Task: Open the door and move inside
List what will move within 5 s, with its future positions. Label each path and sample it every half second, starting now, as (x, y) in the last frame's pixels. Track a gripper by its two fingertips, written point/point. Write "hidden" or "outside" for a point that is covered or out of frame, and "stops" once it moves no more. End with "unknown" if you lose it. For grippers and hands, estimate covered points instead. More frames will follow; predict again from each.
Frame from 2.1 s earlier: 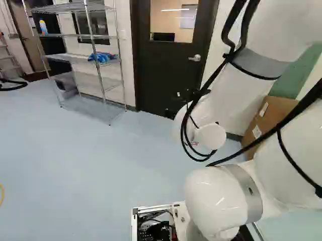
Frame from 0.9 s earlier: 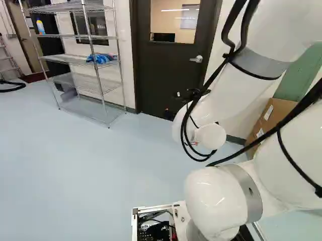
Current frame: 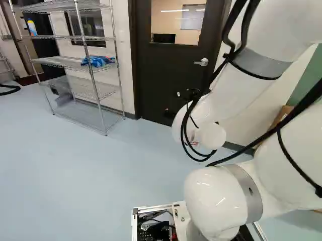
dark door with window: (175, 60) (177, 62) (176, 63) (175, 65) (172, 67) (164, 70) (154, 72) (149, 74) stops
robot's right gripper: (167, 109)/(188, 108) (167, 109)/(188, 108) (167, 109)/(188, 108) (167, 109)/(188, 108) (167, 109)/(188, 108) (167, 109)/(188, 108) (167, 109)/(188, 108) (167, 109)/(188, 108) (167, 109)/(188, 108) (168, 103)/(189, 103) (169, 96)/(191, 96)

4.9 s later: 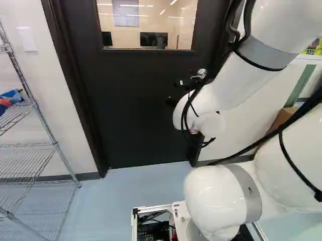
robot's right gripper: (169, 97)/(191, 97) (171, 90)/(192, 90) (172, 82)/(194, 83) (174, 75)/(195, 75) (175, 69)/(196, 70) (173, 68)/(194, 69) (172, 71)/(192, 72) (172, 77)/(191, 77) (171, 82)/(190, 83) (171, 87)/(190, 88) (173, 89)/(192, 89)

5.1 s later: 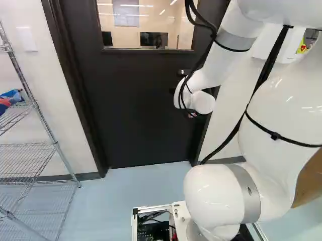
robot's right gripper: (173, 88)/(193, 89) (175, 84)/(195, 84) (175, 78)/(196, 79) (176, 72)/(197, 73) (179, 68)/(200, 69) (180, 68)/(201, 69) (179, 73)/(199, 74) (178, 78)/(198, 79) (178, 83)/(197, 84) (178, 86)/(196, 87) (182, 84)/(199, 88)

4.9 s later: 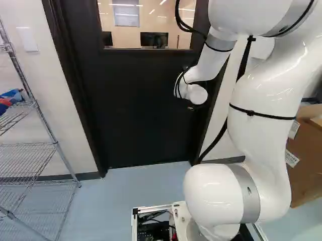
dark door with window: (147, 75) (146, 74) (145, 73) (144, 72) (142, 71) (140, 71) (140, 71) (140, 71) (140, 71) (138, 70) (136, 70)
robot's right gripper: (181, 84)/(199, 87) (181, 85)/(198, 90) (177, 83)/(193, 88) (173, 81)/(189, 85) (170, 79)/(185, 83) (167, 78)/(182, 82) (166, 79)/(181, 83) (156, 82)/(172, 83) (146, 84)/(161, 83) (140, 83)/(155, 81) (138, 83)/(153, 81)

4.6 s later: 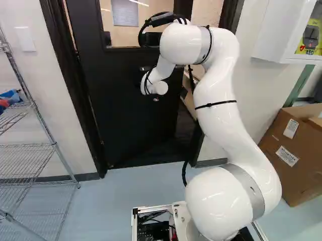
dark door with window: (138, 70) (136, 70) (134, 69) (132, 68) (132, 68) (132, 68) (132, 68) (132, 68) (131, 69) (130, 69) (133, 69)
robot's right gripper: (138, 83)/(154, 81) (138, 84)/(153, 82) (140, 86)/(156, 84) (144, 88)/(160, 86) (149, 89)/(166, 88) (153, 92)/(171, 90) (157, 95)/(176, 94) (162, 97)/(181, 97) stops

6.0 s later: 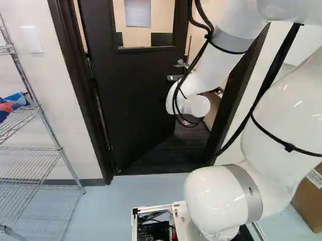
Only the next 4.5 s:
dark door with window: (142, 71) (154, 73) (162, 74) stops
robot's right gripper: (163, 98)/(183, 97) (163, 98)/(183, 97) (163, 98)/(183, 97) (163, 98)/(183, 97) (163, 98)/(183, 97) (163, 98)/(183, 97) (166, 95)/(186, 97) (168, 92)/(187, 97) (165, 91)/(183, 95) (161, 89)/(179, 93)

